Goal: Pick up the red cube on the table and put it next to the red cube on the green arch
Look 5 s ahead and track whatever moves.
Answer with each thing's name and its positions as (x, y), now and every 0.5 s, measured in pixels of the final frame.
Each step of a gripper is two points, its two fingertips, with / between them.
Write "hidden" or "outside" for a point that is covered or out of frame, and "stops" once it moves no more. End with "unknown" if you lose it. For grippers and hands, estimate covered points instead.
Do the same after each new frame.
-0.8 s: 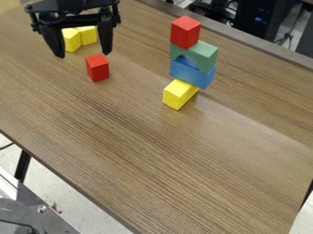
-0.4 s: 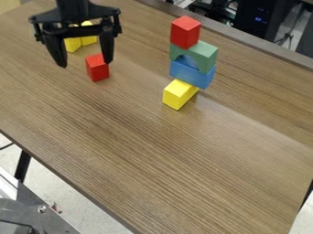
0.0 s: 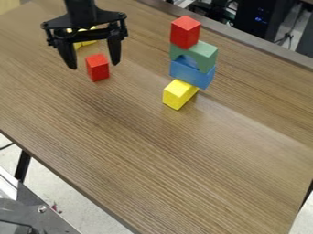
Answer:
red cube: (97, 67) (97, 67) (97, 67) (99, 67) (106, 67) (124, 34) hidden hidden hidden hidden (212, 0)
black robot gripper: (74, 69)/(115, 64) (83, 66)/(122, 62) (82, 64)/(119, 61) (84, 68)/(118, 64) (94, 71)/(121, 67) (113, 38)/(138, 32) outside outside outside outside outside

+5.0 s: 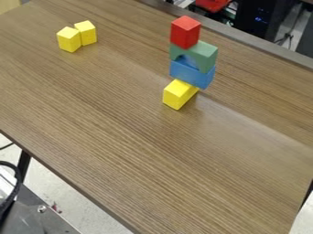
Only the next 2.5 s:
red cube: (212, 0) (212, 6) (210, 15) (209, 22) (207, 28) (206, 34)
black robot gripper: outside (207, 12)/(218, 1) (205, 20)/(216, 8) (204, 26)/(215, 14) (203, 33)/(214, 20) (202, 39)/(213, 27)

